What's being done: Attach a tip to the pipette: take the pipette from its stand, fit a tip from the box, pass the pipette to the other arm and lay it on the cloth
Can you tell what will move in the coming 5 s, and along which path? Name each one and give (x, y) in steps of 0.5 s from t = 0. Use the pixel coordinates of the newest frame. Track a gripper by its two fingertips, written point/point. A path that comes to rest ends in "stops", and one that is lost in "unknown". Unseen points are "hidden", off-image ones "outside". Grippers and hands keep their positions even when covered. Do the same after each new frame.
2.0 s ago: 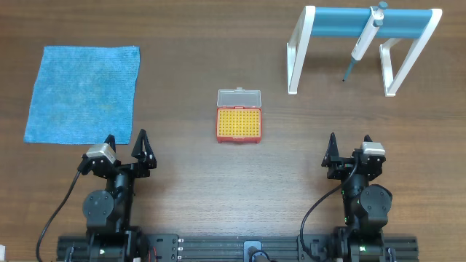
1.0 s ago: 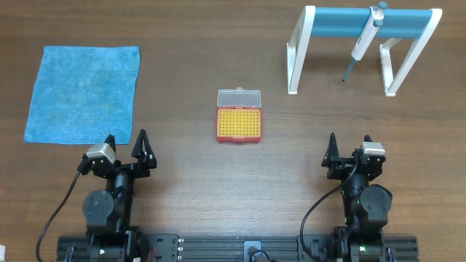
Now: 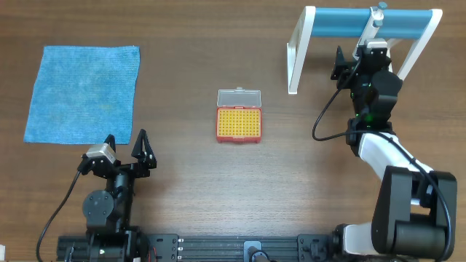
white and blue pipette: (366, 39) (362, 35) (306, 61) (250, 87) (236, 94) (234, 94) (234, 93) (234, 94) (236, 96) (228, 89) (216, 79)
robot's right gripper: (340, 46)/(370, 46) (353, 43)/(357, 43) (250, 83)/(253, 80) (232, 95)/(235, 92) (231, 100)/(234, 98) (228, 99)/(231, 97) (228, 98)/(231, 95) (229, 101)/(232, 99) (231, 105)/(234, 103) (231, 103)/(233, 101) (213, 104)/(216, 102)

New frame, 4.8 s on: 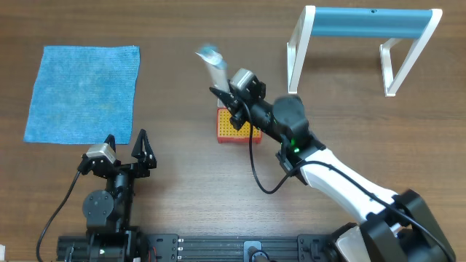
white and blue pipette: (218, 79) (213, 80) (211, 82) (189, 94) (75, 114) (65, 89) (88, 84) stops
yellow pipette tip: hidden (237, 148) (233, 152) (217, 160) (122, 166) hidden hidden hidden hidden hidden hidden
robot's left gripper: (112, 132)/(141, 128) (114, 132)/(142, 128) (172, 101)/(172, 99) (226, 66)/(226, 68) (70, 110)/(76, 105) (85, 71)/(91, 71) (67, 76)/(97, 79) (54, 111)/(99, 107) (125, 143)/(147, 127) (106, 128)/(138, 125) (108, 131)/(142, 129)
robot's right gripper: (211, 86)/(214, 82) (210, 100)/(213, 98) (210, 103)/(213, 101) (202, 108)/(204, 106) (284, 95)/(317, 98) (279, 100)/(311, 111) (279, 90)/(309, 102) (354, 108)/(404, 113) (352, 148)/(397, 154) stops

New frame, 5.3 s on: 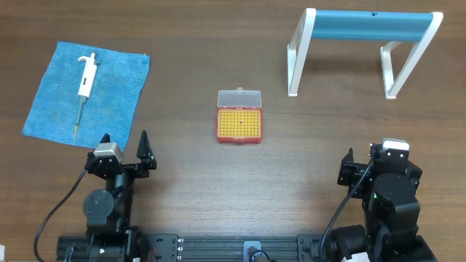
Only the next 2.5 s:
robot's right gripper: (352, 150)/(397, 156) (335, 119)/(373, 124) (325, 134)/(362, 134) stops

